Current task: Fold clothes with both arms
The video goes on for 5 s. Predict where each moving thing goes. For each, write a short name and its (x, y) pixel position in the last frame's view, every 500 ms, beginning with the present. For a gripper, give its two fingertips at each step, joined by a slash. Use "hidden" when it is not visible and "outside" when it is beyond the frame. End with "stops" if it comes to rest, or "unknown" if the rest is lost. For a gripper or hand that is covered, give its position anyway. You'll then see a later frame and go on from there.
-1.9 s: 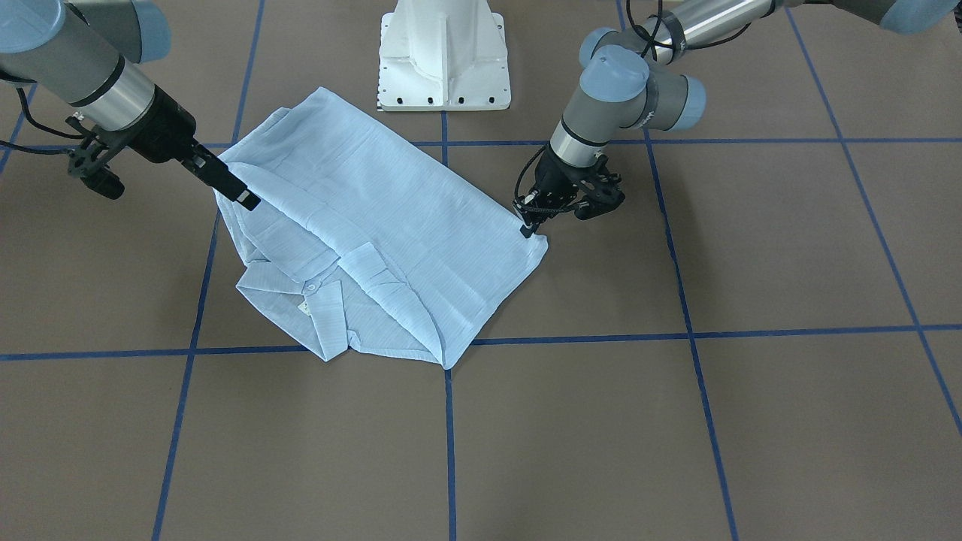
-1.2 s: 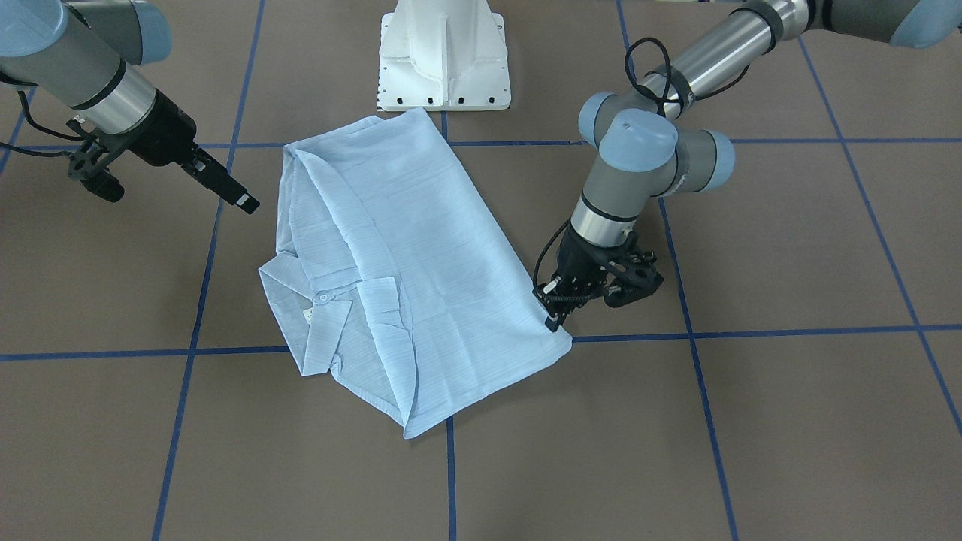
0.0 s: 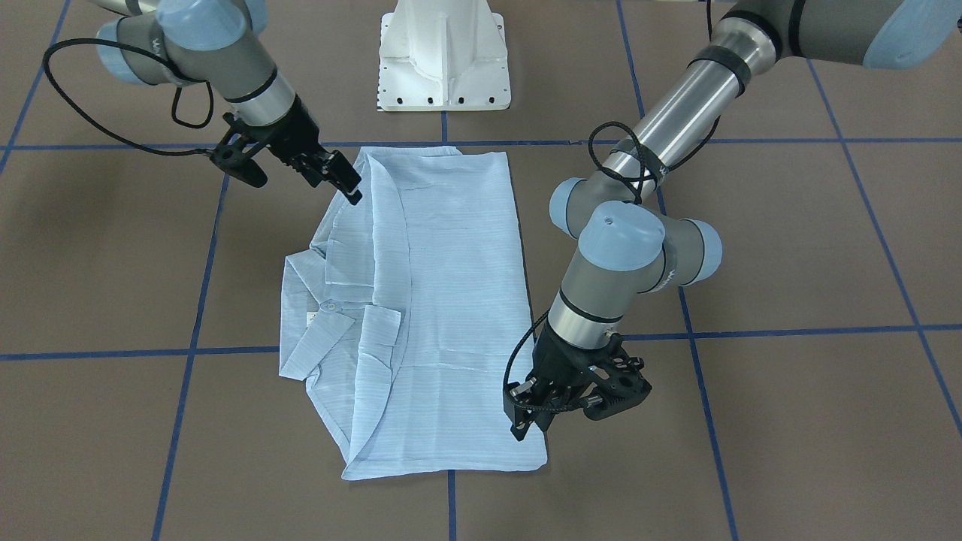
robot's left gripper: (535, 430)/(520, 435) (597, 387)/(573, 394) (612, 377)/(588, 384) (612, 376)/(588, 383) (610, 375)/(586, 382) (611, 372)/(586, 379) (611, 368)/(586, 374) (612, 362)/(587, 368) stops
robot's right gripper: (356, 201)/(319, 186) (397, 179)/(350, 176) (407, 183)/(359, 189) (390, 192)/(342, 200) (331, 186)/(282, 196) (306, 182)/(256, 192) (346, 206)/(294, 216) (382, 202)/(332, 200) (393, 197)/(354, 179) (386, 184)/(363, 157) (389, 172)/(370, 144)

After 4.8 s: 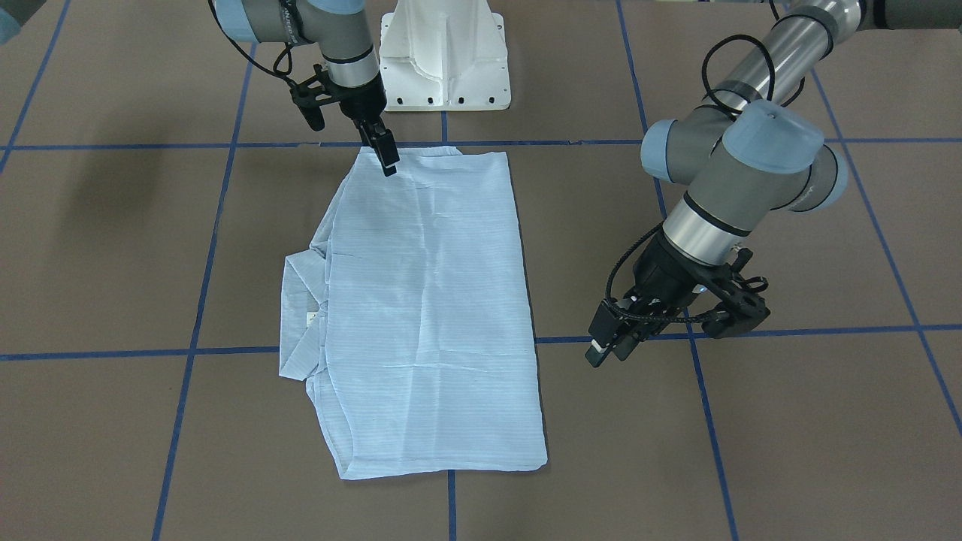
robot's left gripper: (616, 357)/(591, 363) (615, 357)/(590, 363) (615, 357)/(590, 363) (615, 357)/(590, 362) (614, 357)/(590, 362) (612, 353)/(587, 358) (586, 288)/(563, 292) (528, 192)/(507, 198) (510, 157)/(490, 164) stops
robot's right gripper: (390, 174)/(370, 146) (388, 170)/(368, 143) (386, 173)/(367, 147) (383, 176)/(365, 151) (378, 175)/(370, 163) (376, 171)/(375, 170) (376, 165)/(376, 165) stops

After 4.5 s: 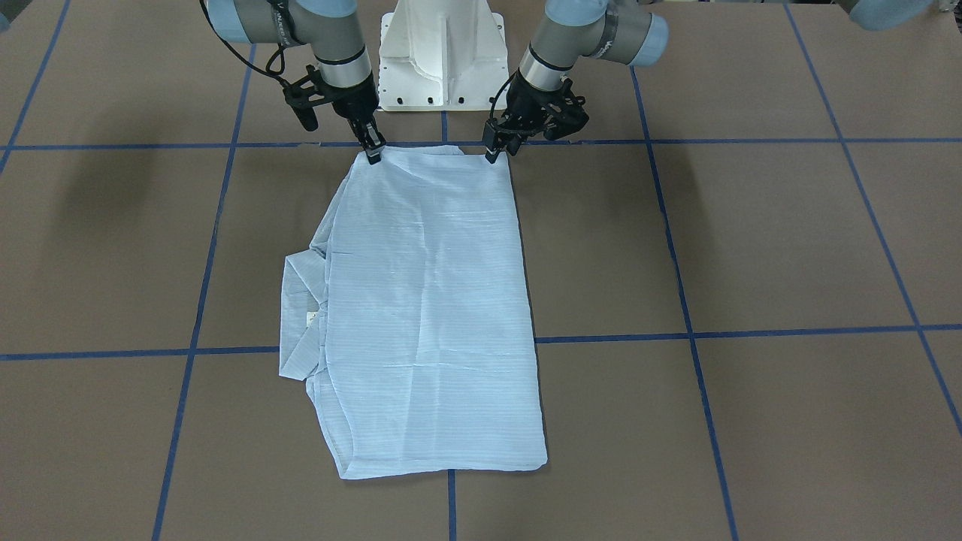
light blue shirt: (422, 319) (422, 318) (422, 317) (423, 293) (424, 278) (425, 305) (426, 321) (427, 333) stops
robot's left gripper: (508, 155)/(488, 162) (507, 157)/(490, 164) (496, 158)/(496, 158) (484, 117)/(484, 117) (495, 103)/(495, 103) (520, 209)/(520, 209) (532, 310)/(532, 310) (541, 365)/(541, 365) (555, 392)/(551, 394) (587, 395)/(555, 410) (657, 365)/(619, 367)
robot's right gripper: (375, 162)/(375, 162) (375, 162)/(375, 162) (375, 162)/(374, 162) (373, 137)/(372, 136) (355, 108)/(355, 108) (359, 180)/(359, 179) (368, 291)/(368, 290) (374, 374)/(374, 374) (373, 412)/(367, 406) (383, 437)/(342, 402) (288, 424)/(240, 390)

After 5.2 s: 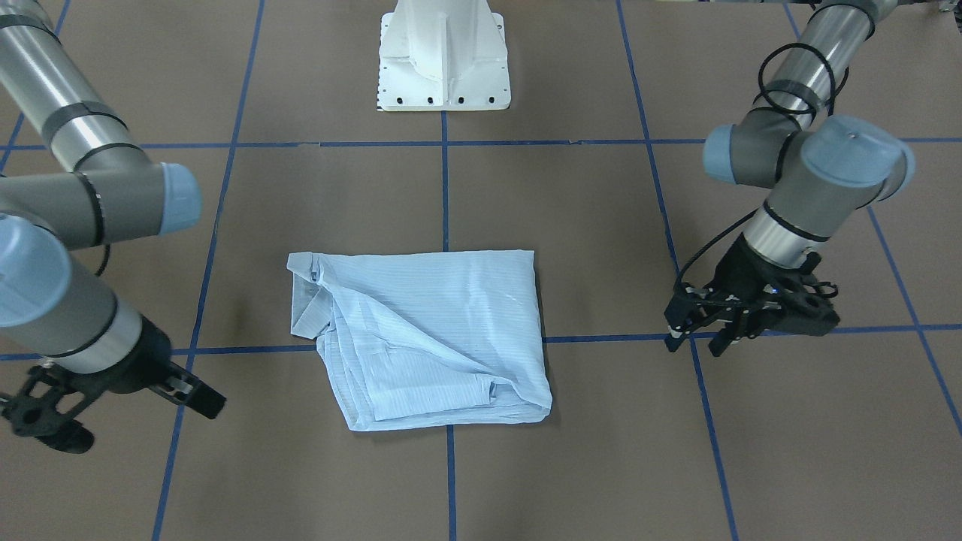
robot's left gripper: (712, 353)/(671, 348) (867, 332)/(819, 319) outside/(955, 264) outside outside outside outside outside outside outside outside
robot's right gripper: (216, 410)/(163, 381) (28, 364)/outside outside outside outside outside outside outside outside outside outside

